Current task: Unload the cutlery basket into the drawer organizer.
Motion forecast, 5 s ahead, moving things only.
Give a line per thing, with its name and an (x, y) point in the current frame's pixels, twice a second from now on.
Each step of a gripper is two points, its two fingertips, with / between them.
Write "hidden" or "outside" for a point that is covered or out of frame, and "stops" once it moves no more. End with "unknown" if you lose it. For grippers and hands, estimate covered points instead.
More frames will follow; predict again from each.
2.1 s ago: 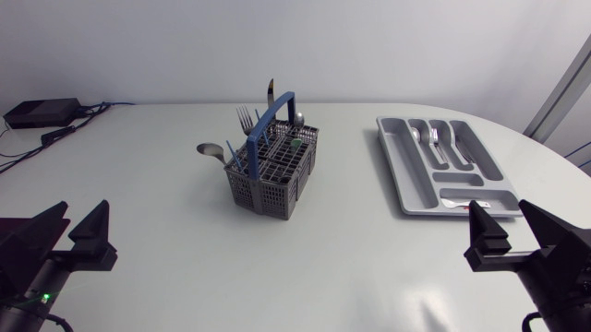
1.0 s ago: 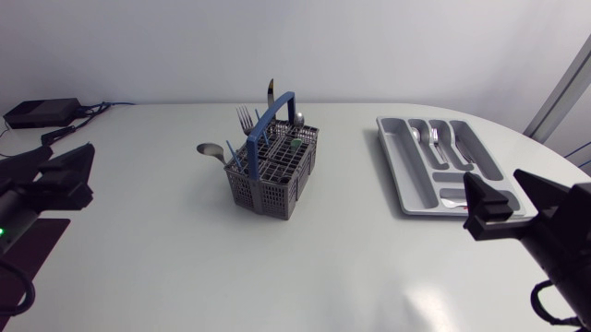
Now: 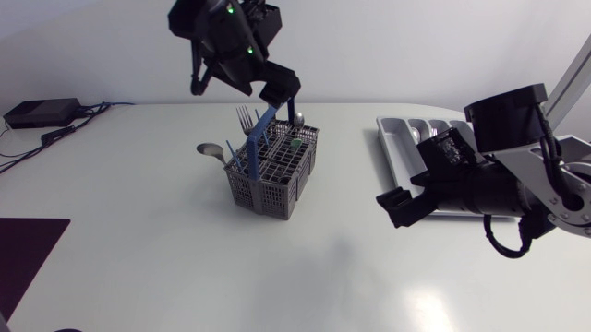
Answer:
gray cutlery basket with blue handle: (273, 164) (273, 164) (273, 166) (272, 193) (267, 238) (268, 242) (269, 243) (275, 237) (287, 211) (290, 202) (290, 204)
small silver spoon: (280, 185) (280, 185) (275, 187) (256, 222) (214, 276) (211, 278) (211, 279) (217, 271) (228, 230) (233, 219) (233, 219)
robot's left gripper: (250, 98)/(284, 115) (265, 106)/(288, 117) (269, 118)/(279, 122) (265, 143)/(273, 149) (253, 190)/(256, 201) (231, 142)/(244, 185) (145, 221)/(159, 264) (198, 224)/(209, 262) (216, 191)/(230, 222) (201, 163)/(217, 198) (192, 159)/(196, 212)
robot's right gripper: (375, 202)/(412, 183) (367, 210)/(402, 188) (368, 216)/(403, 194) (364, 221)/(400, 195) (359, 237)/(392, 207) (359, 237)/(392, 205) (353, 228)/(385, 201) (343, 231)/(375, 205) (347, 217)/(379, 195) (356, 210)/(390, 188) (356, 233)/(387, 203)

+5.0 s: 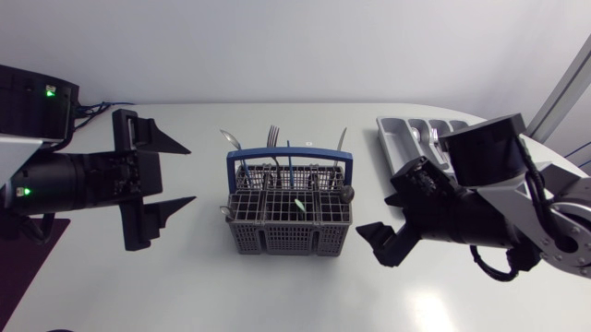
small silver spoon: (233, 219) (233, 219) (233, 219) (233, 219) (230, 214) (224, 205) (223, 203) (225, 202) (218, 194) (300, 198) (373, 197)
robot's left gripper: (192, 159)/(196, 212) (220, 202)/(205, 241) (230, 205)/(214, 237) (236, 207)/(219, 236) (234, 201)/(218, 231) (220, 181)/(205, 214) (222, 180)/(203, 210) (238, 179)/(212, 205) (224, 167)/(196, 195) (283, 140)/(270, 187) (345, 176)/(348, 184)
robot's right gripper: (356, 233)/(387, 203) (347, 251)/(375, 218) (347, 251)/(375, 218) (347, 252)/(375, 219) (347, 255)/(375, 222) (346, 256)/(374, 223) (346, 258)/(373, 224) (347, 263)/(374, 228) (330, 274)/(355, 233) (344, 245)/(376, 201) (376, 236)/(410, 189)

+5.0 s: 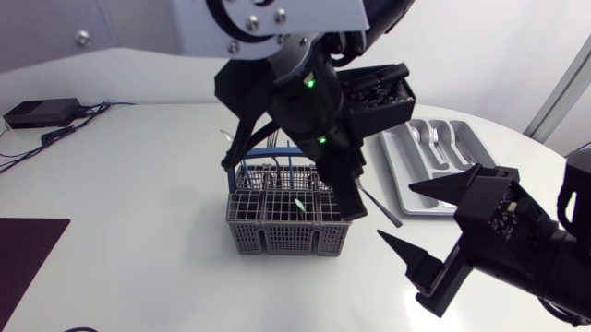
small silver spoon: (373, 197) (380, 205) (380, 204) (380, 203) (393, 201) (426, 197) (441, 217) (456, 237) stops
robot's left gripper: (345, 176)/(348, 184) (355, 185)/(358, 194) (353, 184)/(356, 193) (352, 185)/(355, 193) (361, 158)/(365, 166) (304, 113)/(311, 166) (296, 167)/(281, 215) (296, 165)/(280, 213) (294, 166)/(277, 215) (298, 169)/(280, 219) (301, 172)/(282, 222)
robot's right gripper: (376, 236)/(410, 189) (374, 211)/(390, 187) (371, 208)/(378, 198) (371, 206)/(374, 202) (371, 210)/(372, 207) (424, 208)/(426, 205) (452, 208)/(452, 206) (458, 229)/(460, 218) (472, 247)/(466, 223) (470, 245)/(456, 223) (461, 249)/(448, 231)

